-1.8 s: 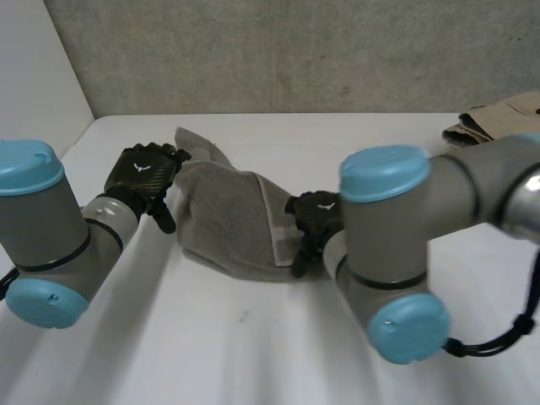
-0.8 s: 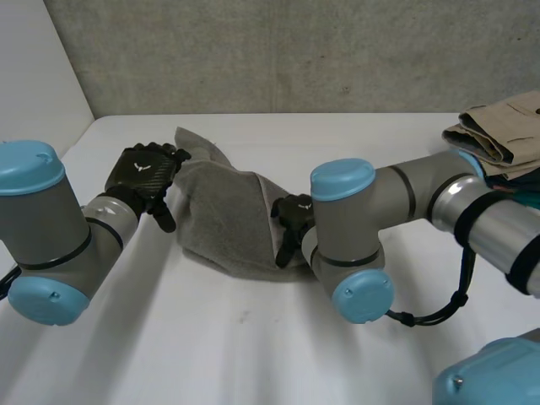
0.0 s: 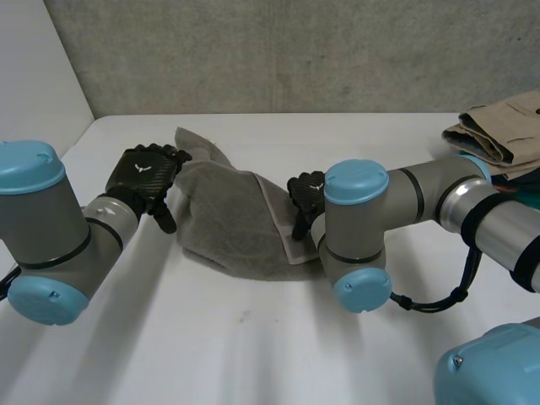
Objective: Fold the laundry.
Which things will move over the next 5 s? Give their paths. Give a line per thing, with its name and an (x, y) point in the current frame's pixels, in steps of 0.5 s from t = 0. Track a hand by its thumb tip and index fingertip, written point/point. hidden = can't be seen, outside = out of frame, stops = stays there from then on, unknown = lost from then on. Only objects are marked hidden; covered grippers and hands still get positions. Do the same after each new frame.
gray towel: (243, 216) (243, 216) (252, 201) (260, 161) (263, 143) (260, 199) (253, 206) (251, 208) (251, 208) (255, 206) (267, 210)
left gloved robot hand: (171, 230)/(189, 157) (172, 230)/(190, 158) (186, 203)/(205, 136) (194, 187)/(213, 123) outside (166, 238)/(182, 197) (132, 250)/(152, 207) (134, 239)/(157, 205) (141, 226)/(164, 197) (144, 207)/(161, 190) (80, 175)/(90, 163)
right gloved robot hand: (297, 236)/(292, 197) (294, 262)/(289, 223) (276, 189)/(264, 155) (294, 93)/(280, 70) (338, 75)/(328, 58) (350, 181)/(342, 156) (386, 182)/(381, 159) (389, 191)/(383, 168) (385, 198)/(377, 175) (385, 199)/(376, 175) (440, 168)/(428, 146)

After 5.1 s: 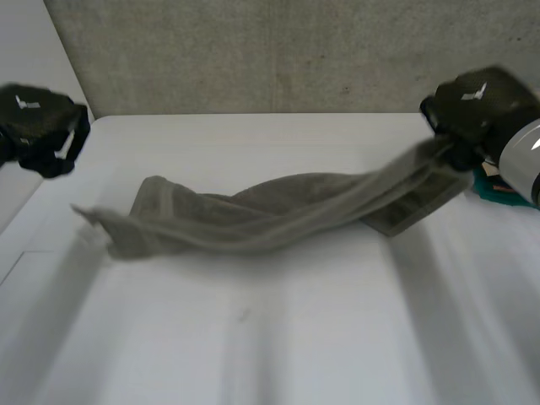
gray towel: (270, 211) (255, 245) (264, 239) (272, 232) (266, 227) (257, 154) (254, 101) (270, 227) (280, 202) (300, 26) (280, 108)
left gloved robot hand: (64, 168)/(73, 157) (111, 208)/(132, 159) (123, 242)/(141, 207) (135, 276)/(150, 255) (123, 231)/(136, 215) (108, 179)/(121, 165) (106, 113)/(117, 103) (116, 276)/(136, 257) (123, 254)/(139, 238) outside outside
right gloved robot hand: (454, 160)/(440, 138) (400, 189)/(390, 168) (410, 193)/(400, 171) (420, 197)/(410, 175) (420, 199)/(406, 179) (431, 113)/(421, 95) (409, 100)/(399, 77) (440, 267)/(420, 246) (433, 250)/(412, 228) outside outside

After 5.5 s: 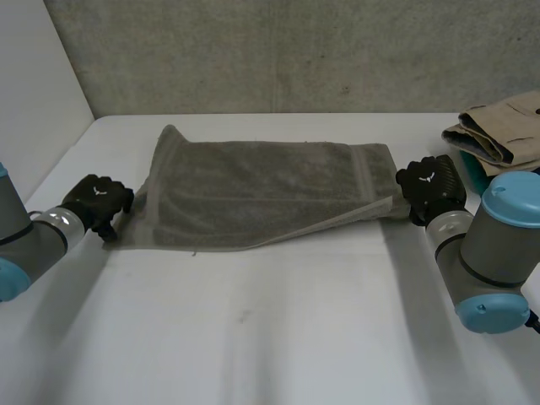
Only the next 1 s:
left gloved robot hand: (112, 238)/(127, 210) (100, 230)/(113, 208) (89, 223)/(102, 207)
right gloved robot hand: (415, 219)/(404, 196) (425, 219)/(411, 196) (432, 219)/(417, 197)

